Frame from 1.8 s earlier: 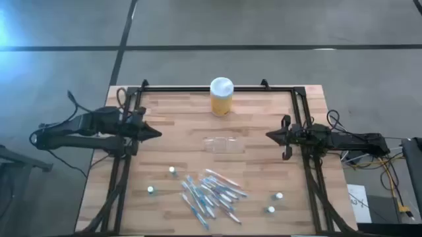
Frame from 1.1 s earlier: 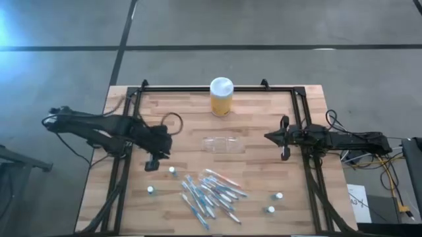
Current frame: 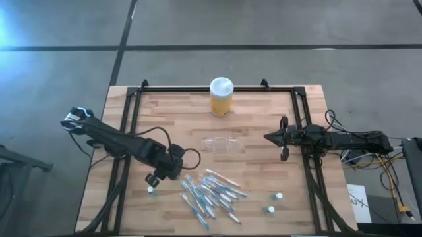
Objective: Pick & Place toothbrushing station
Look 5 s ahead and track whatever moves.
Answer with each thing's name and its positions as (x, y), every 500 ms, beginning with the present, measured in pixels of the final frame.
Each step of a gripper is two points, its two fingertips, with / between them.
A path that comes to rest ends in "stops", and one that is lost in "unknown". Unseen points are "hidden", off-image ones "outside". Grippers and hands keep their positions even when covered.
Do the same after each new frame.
robot's left gripper: (176, 167)/(170, 173) (177, 166)/(170, 173) (177, 167)/(170, 172) (177, 167)/(169, 172) (177, 168)/(170, 173) (178, 169)/(171, 173) (177, 169)/(171, 172) (177, 170)/(173, 172) (174, 162)/(171, 166) (164, 154)/(163, 158) (164, 154)/(163, 158)

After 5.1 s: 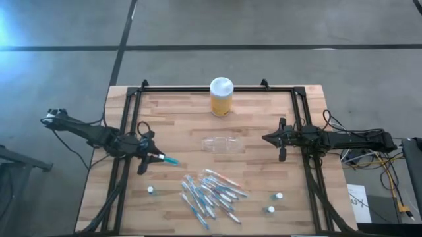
teal toothpaste tube with white cap: (169, 159) (171, 144) (208, 133) hidden hidden hidden hidden hidden hidden (214, 138) (214, 138)
robot's left gripper: (163, 155)/(163, 159) (168, 140)/(168, 144) (204, 127)/(204, 132) (216, 129)/(216, 133) (216, 131)/(216, 135) (215, 133)/(215, 136) (214, 132)/(213, 139) (215, 129)/(214, 136) (207, 124)/(206, 132) (169, 135)/(169, 135) (160, 153)/(160, 153)

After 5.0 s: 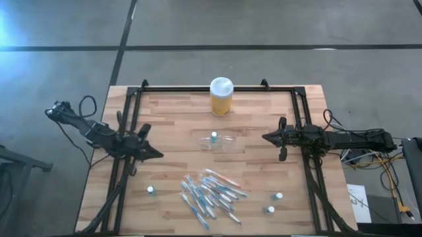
robot's left gripper: (160, 153)/(160, 153) (161, 158)/(161, 159) (163, 163)/(163, 163) (163, 162)/(163, 162) (164, 157)/(164, 158) stops
robot's right gripper: (262, 137)/(262, 137) (261, 137)/(261, 137) (261, 137)/(261, 137) (261, 137)/(261, 137) (263, 135)/(263, 134) (273, 145)/(273, 145) (287, 174)/(287, 172) (284, 197)/(284, 186) (281, 202)/(283, 192) (280, 203)/(283, 193) (278, 200)/(280, 191)

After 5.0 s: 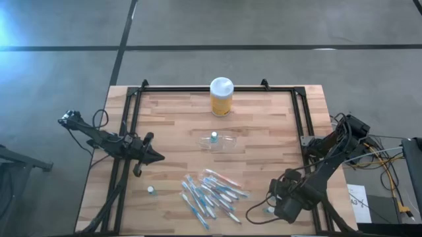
teal toothpaste tube with white cap: hidden hidden hidden hidden hidden (271, 171) (267, 164) (265, 159) (247, 141) hidden hidden
robot's right gripper: (278, 200)/(280, 191) (278, 200)/(281, 190) (277, 202)/(280, 193) (278, 199)/(278, 195) (277, 188)/(276, 184) (276, 172)/(275, 168) (272, 165)/(272, 161) (270, 160)/(270, 156) (250, 144)/(250, 139) (224, 143)/(223, 139) (216, 141)/(215, 137)

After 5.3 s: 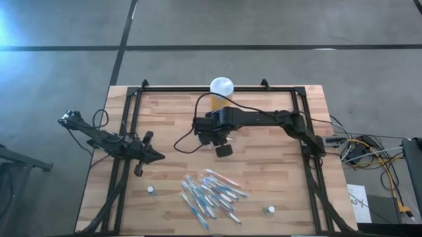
robot's left gripper: (164, 158)/(164, 158) (164, 158)/(164, 158) (164, 158)/(164, 158) (164, 158)/(164, 158) (164, 158)/(164, 158) (164, 158)/(164, 158) (164, 158)/(164, 158) (164, 158)/(164, 158) (164, 157)/(164, 157) (164, 156)/(164, 156) (156, 141)/(156, 141)
robot's right gripper: (215, 140)/(214, 136) (214, 138)/(213, 134) (217, 141)/(216, 138) (215, 142)/(214, 138) (215, 144)/(214, 138) (216, 142)/(215, 135) (215, 139)/(214, 133) (248, 131)/(247, 130) (269, 134)/(269, 134) (271, 139)/(271, 139) (268, 142)/(268, 142)

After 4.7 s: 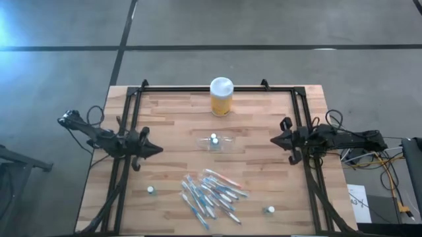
teal toothpaste tube with white cap: (152, 191) (152, 191) hidden hidden hidden hidden hidden hidden hidden hidden (177, 174)
robot's left gripper: (162, 150)/(162, 150) (160, 139)/(160, 139) (148, 164)/(148, 165) (148, 174)/(150, 178) (147, 191)/(154, 196) (147, 191)/(156, 195) (148, 190)/(156, 195) (147, 188)/(155, 193) (148, 189)/(155, 193) (149, 188)/(153, 191) (154, 180)/(154, 180)

